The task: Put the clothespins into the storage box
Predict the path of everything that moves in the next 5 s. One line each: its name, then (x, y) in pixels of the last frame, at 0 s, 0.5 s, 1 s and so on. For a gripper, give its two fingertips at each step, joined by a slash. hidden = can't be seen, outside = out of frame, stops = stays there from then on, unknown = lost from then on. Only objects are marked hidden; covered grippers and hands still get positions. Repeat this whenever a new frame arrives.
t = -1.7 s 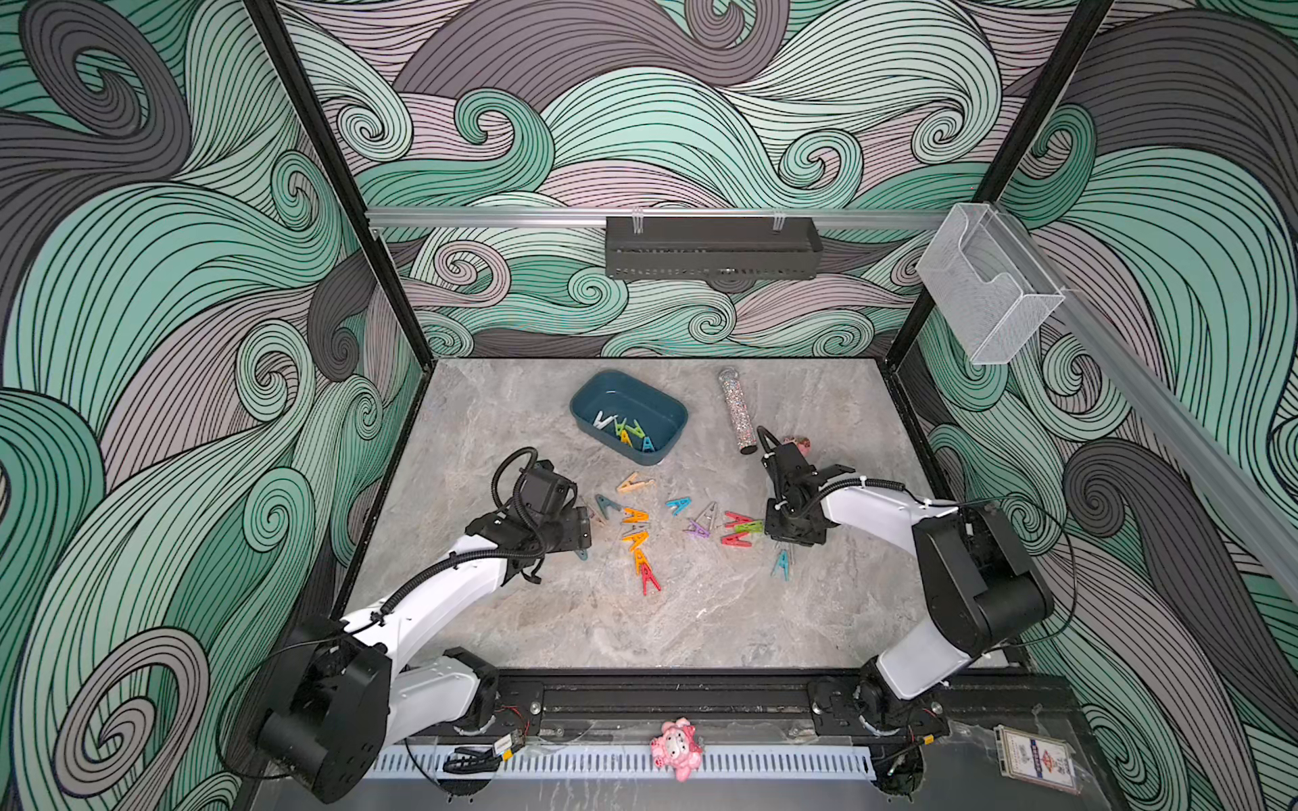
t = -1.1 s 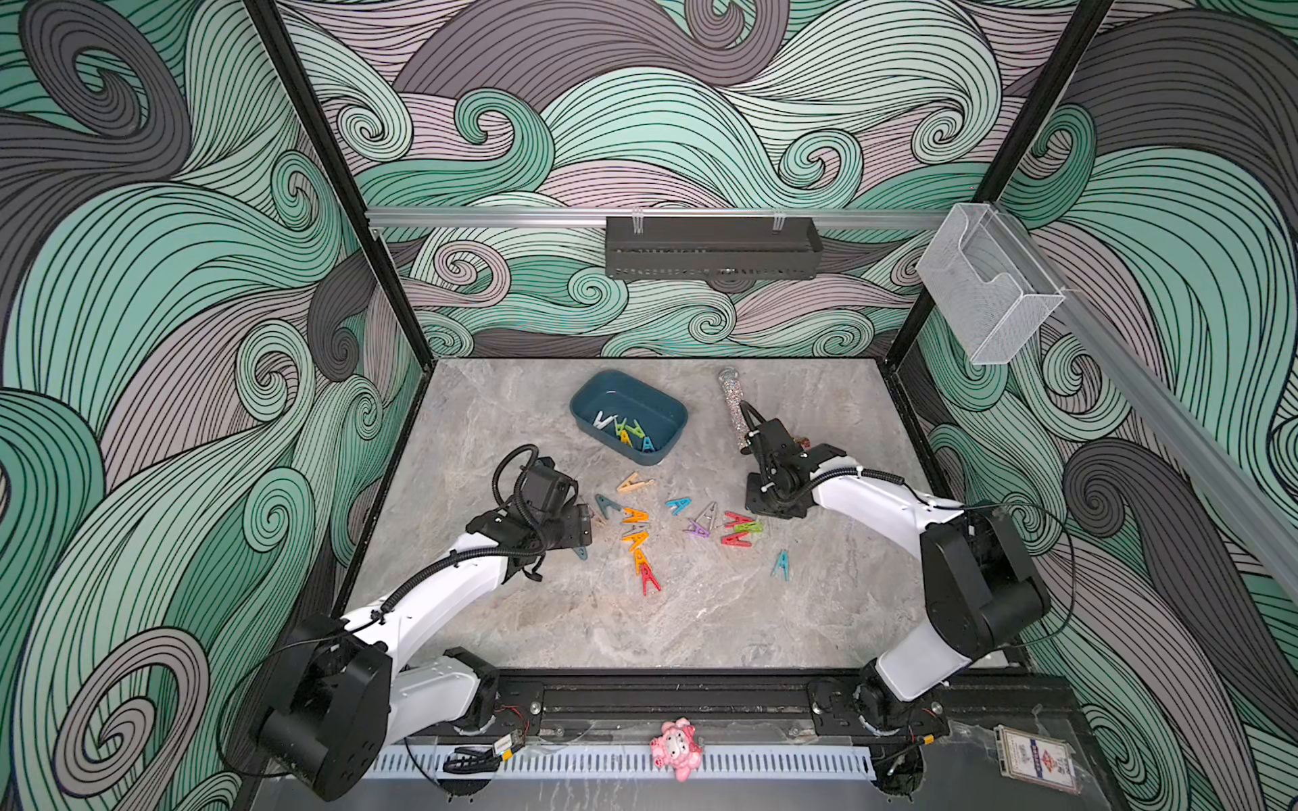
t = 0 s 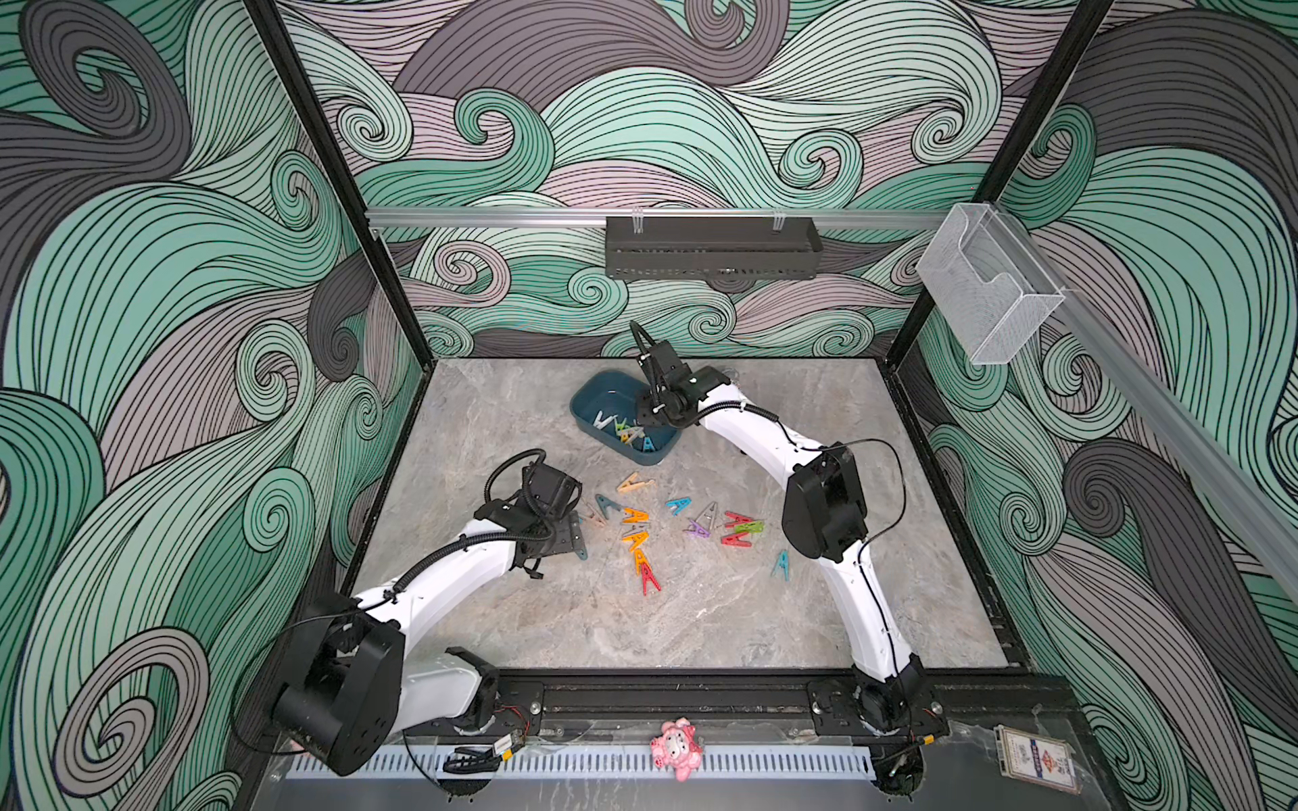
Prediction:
grey-green clothespin: (578, 541) hidden hidden hidden hidden hidden hidden (616, 421) stops
robot's left gripper: (525, 542)/(570, 533) (545, 544)/(575, 523) (563, 549)/(595, 536) (567, 549)/(591, 543) (566, 545)/(578, 543) (560, 528)/(572, 526) (602, 409)/(614, 409) (608, 396)/(623, 397) (587, 401)/(622, 403) (546, 480)/(584, 478) (527, 516)/(568, 508)
robot's right gripper: (639, 414)/(660, 415) (674, 435)/(698, 435) (693, 461)/(729, 463) (691, 463)/(738, 465) (690, 465)/(737, 468) (690, 465)/(736, 468) (695, 477)/(742, 479) (702, 481)/(748, 483) (714, 497)/(760, 500) (765, 549)/(809, 555) (772, 563)/(813, 570)

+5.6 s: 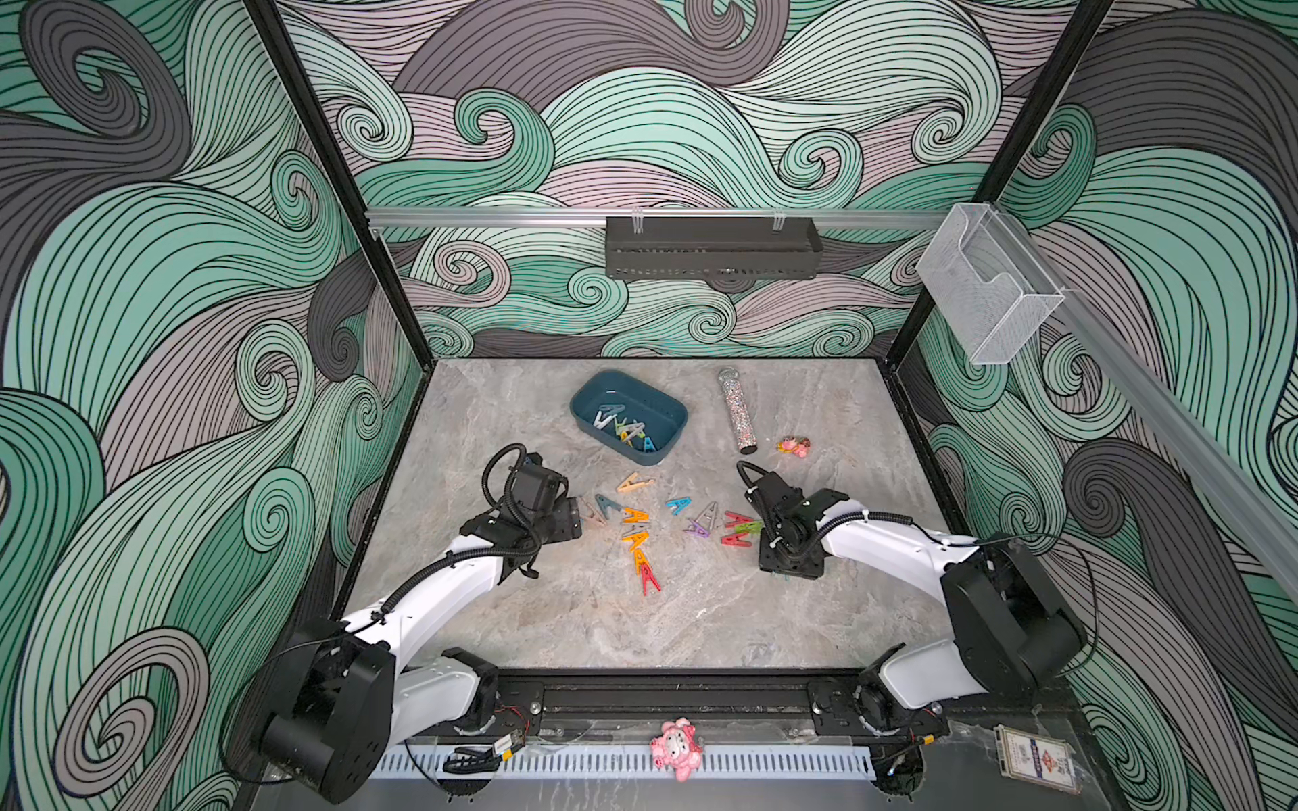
robot's left gripper: (535, 519)/(574, 512) (542, 520)/(581, 513) (543, 522)/(582, 516) (543, 526)/(582, 520) (544, 527)/(582, 520) (548, 518)/(587, 513) (587, 506)/(626, 513) (589, 511)/(628, 520) (589, 511)/(628, 520) (566, 512)/(606, 517) (547, 530)/(588, 527)
robot's right gripper: (770, 564)/(795, 568) (770, 562)/(785, 565) (767, 558)/(781, 560) (689, 473)/(700, 474) (641, 430)/(652, 430) (691, 461)/(711, 460) (763, 550)/(789, 556) (765, 564)/(787, 569) (767, 562)/(778, 564) (714, 498)/(724, 499) (645, 428)/(655, 428)

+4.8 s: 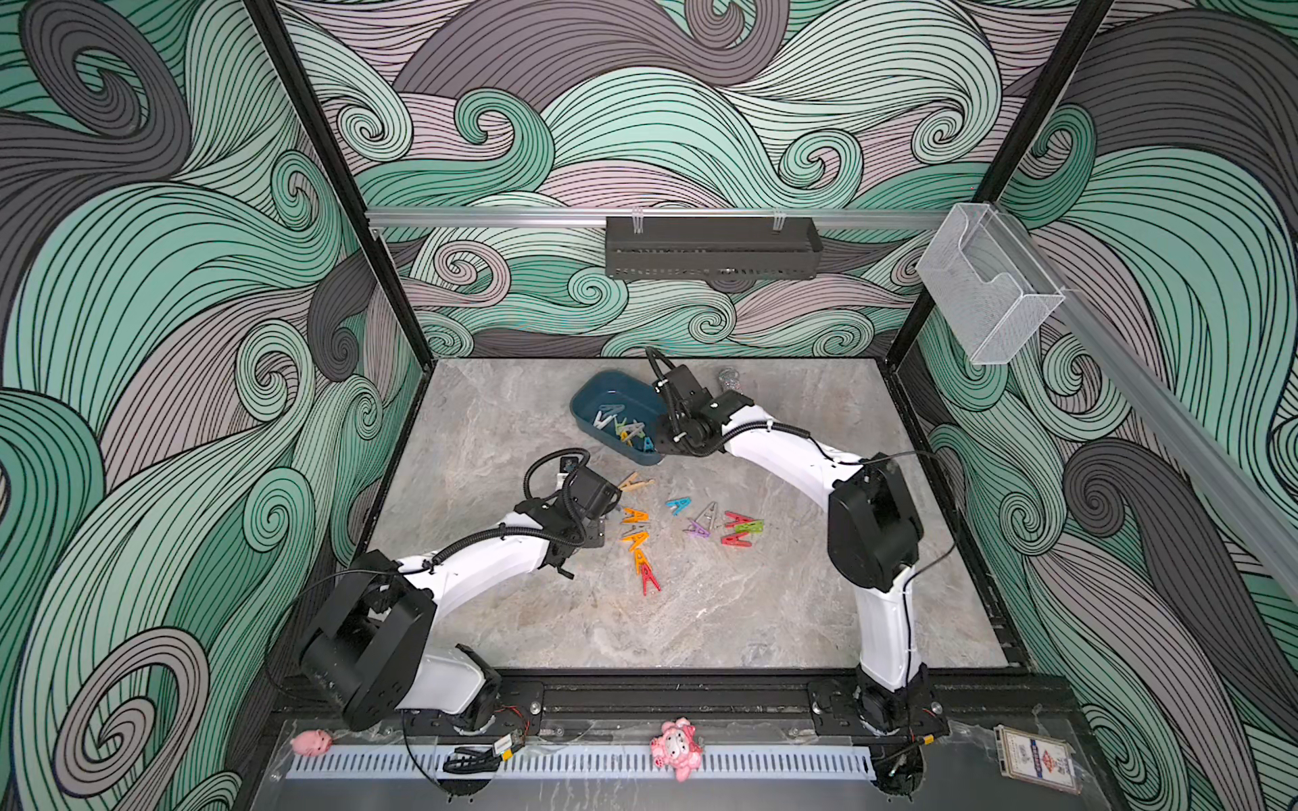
bright blue clothespin: hidden hidden (568, 517) hidden (567, 518) (565, 521) (564, 515) (571, 485) (591, 434) (606, 424) (606, 424)
robot's left gripper: (550, 523)/(591, 523) (544, 528)/(583, 518) (544, 532)/(573, 520) (557, 519)/(582, 509) (561, 505)/(573, 502) (564, 509)/(571, 508) (567, 509)/(569, 509) (578, 449)/(579, 449) (601, 397)/(602, 397) (589, 392)/(608, 390) (533, 449)/(562, 445)
robot's right gripper: (662, 441)/(672, 442) (639, 430)/(663, 430) (681, 458)/(708, 458) (695, 482)/(723, 483) (696, 483)/(723, 485) (695, 484)/(723, 486) (695, 484)/(723, 486) (698, 487)/(725, 489) (704, 500)/(732, 501) (708, 505)/(736, 505) (713, 517)/(733, 517)

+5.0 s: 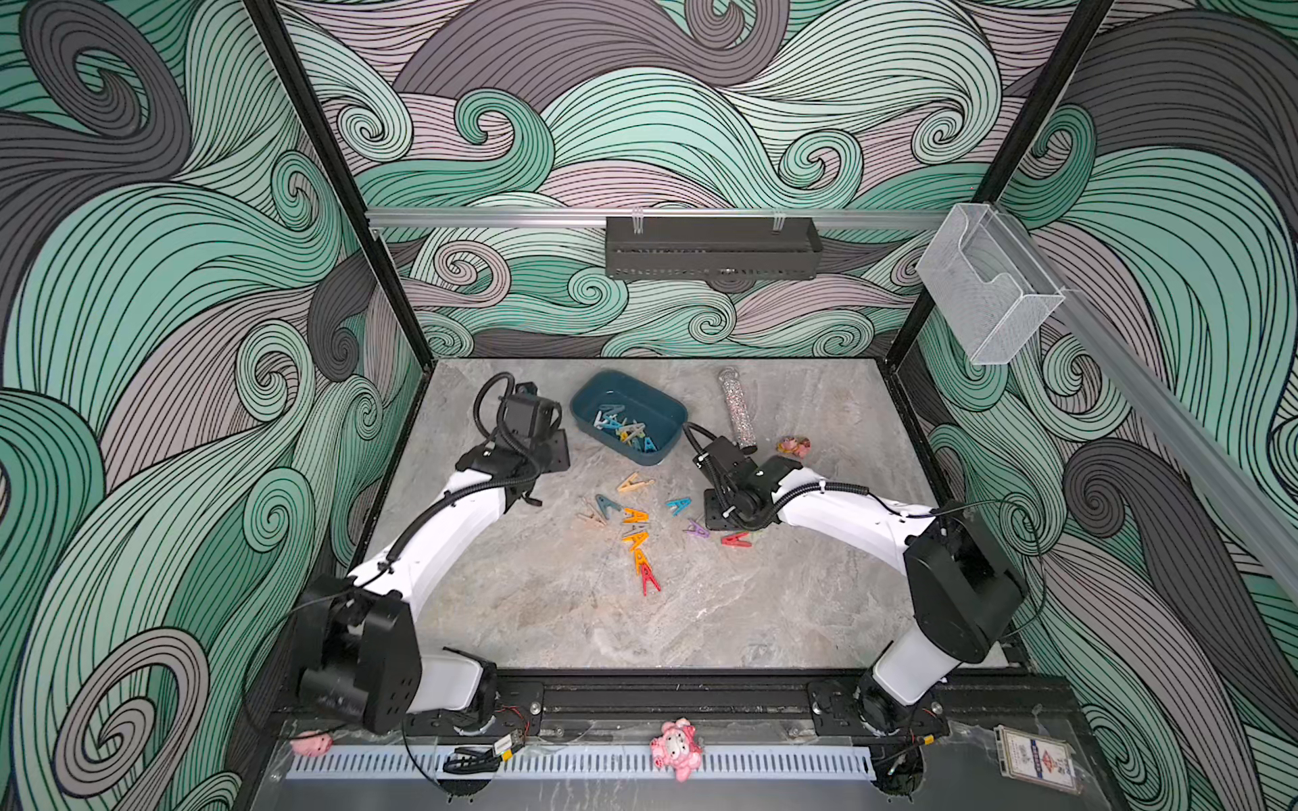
red clothespin: (649, 578) (649, 578) (649, 578) (649, 578) (649, 578) hidden hidden hidden hidden hidden (637, 414)
robot's left gripper: (533, 449)/(562, 444) (522, 545)/(550, 535) (524, 539)/(552, 529) (526, 540)/(554, 529) (521, 538)/(549, 527) (517, 541)/(545, 529) (518, 541)/(545, 530) (518, 541)/(545, 530) (534, 536)/(561, 526) (533, 540)/(563, 529) (557, 532)/(581, 525)
robot's right gripper: (713, 517)/(733, 517) (710, 525)/(731, 523) (687, 533)/(700, 530) (688, 530)/(693, 529) (652, 555)/(668, 549) (654, 592)/(665, 586) (658, 585)/(660, 585) (661, 579)/(662, 579) (651, 454)/(652, 454) (649, 423)/(662, 421) (671, 475)/(689, 473)

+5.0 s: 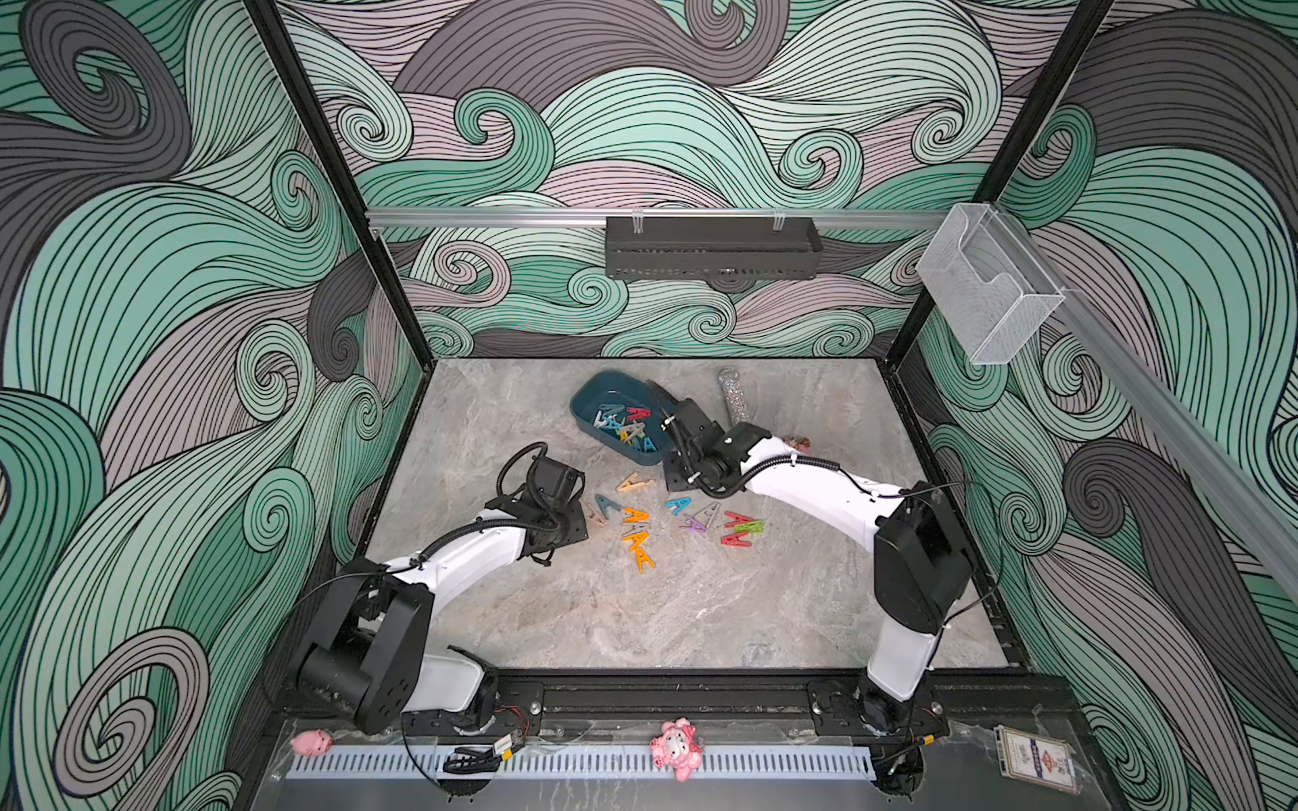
dusty pink clothespin: (588, 515) hidden (588, 515) (588, 515) (585, 519) (582, 499) (599, 425) (613, 418) stops
robot's left gripper: (557, 532)/(581, 525) (574, 517)/(589, 513) (583, 495)/(597, 492) (578, 497)/(590, 496) (582, 504)/(587, 503) (580, 489)/(581, 489) (604, 393)/(605, 392) (602, 376)/(619, 375) (558, 404)/(584, 401) (520, 515)/(553, 504) (522, 523)/(559, 509)
robot's right gripper: (671, 475)/(689, 472) (671, 496)/(689, 495) (671, 496)/(689, 496) (674, 498)/(692, 497) (676, 501)/(694, 500) (677, 500)/(695, 499) (687, 512)/(706, 511) (690, 516)/(709, 515) (686, 511)/(708, 509) (680, 513)/(712, 509) (688, 515)/(727, 515)

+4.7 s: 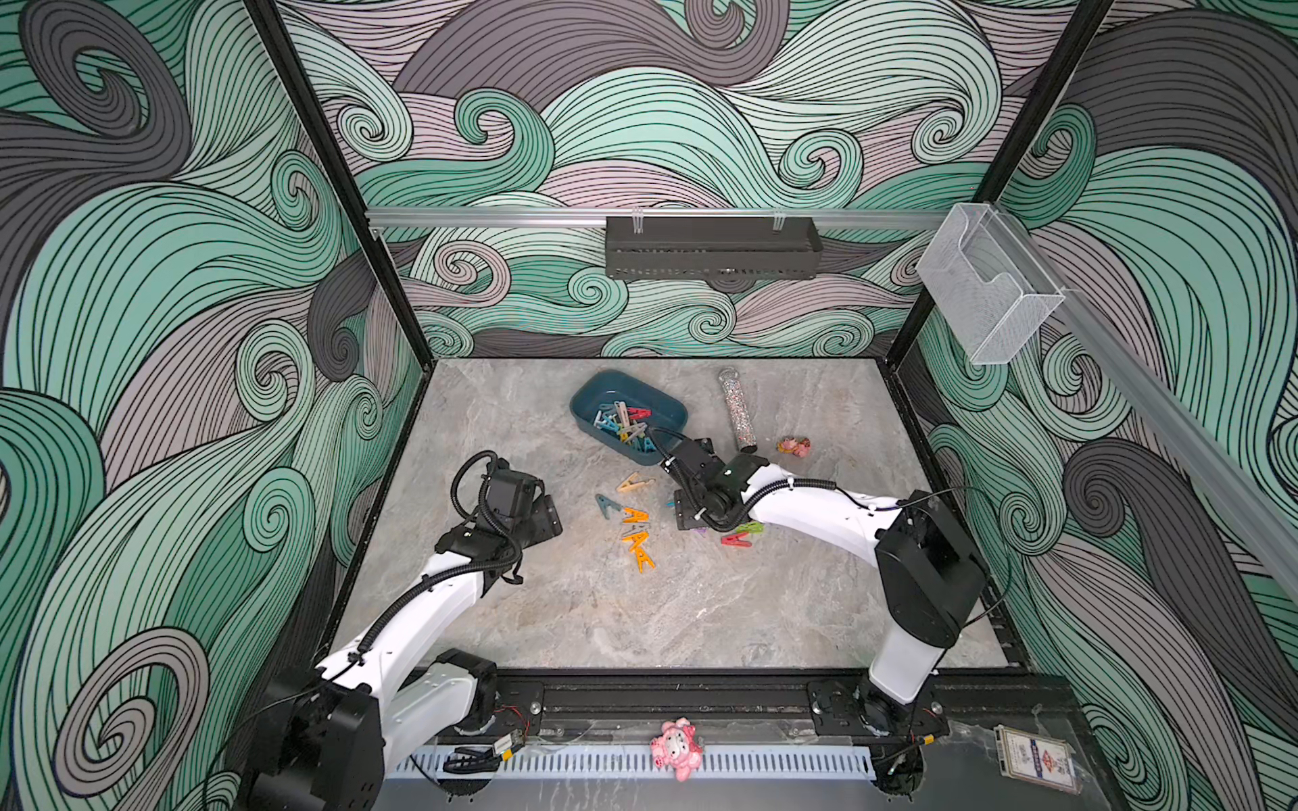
bright blue clothespin: (677, 505) (677, 505) (677, 505) (677, 505) (669, 493) (657, 474) (657, 474) (657, 474) hidden hidden (657, 474)
robot's left gripper: (516, 525)/(553, 510) (537, 521)/(575, 512) (559, 515)/(598, 513) (559, 515)/(598, 513) (564, 511)/(602, 510) (564, 511)/(602, 510) (565, 511)/(603, 510) (565, 512)/(603, 511) (566, 512)/(604, 511) (557, 512)/(595, 508) (548, 521)/(588, 516)
robot's right gripper: (686, 514)/(725, 510) (689, 516)/(727, 517) (697, 521)/(725, 525) (698, 517)/(718, 520) (700, 511)/(716, 514) (699, 508)/(720, 511) (682, 513)/(701, 514) (684, 524)/(700, 525) (685, 522)/(693, 523) (658, 463)/(667, 463) (641, 430)/(661, 429)

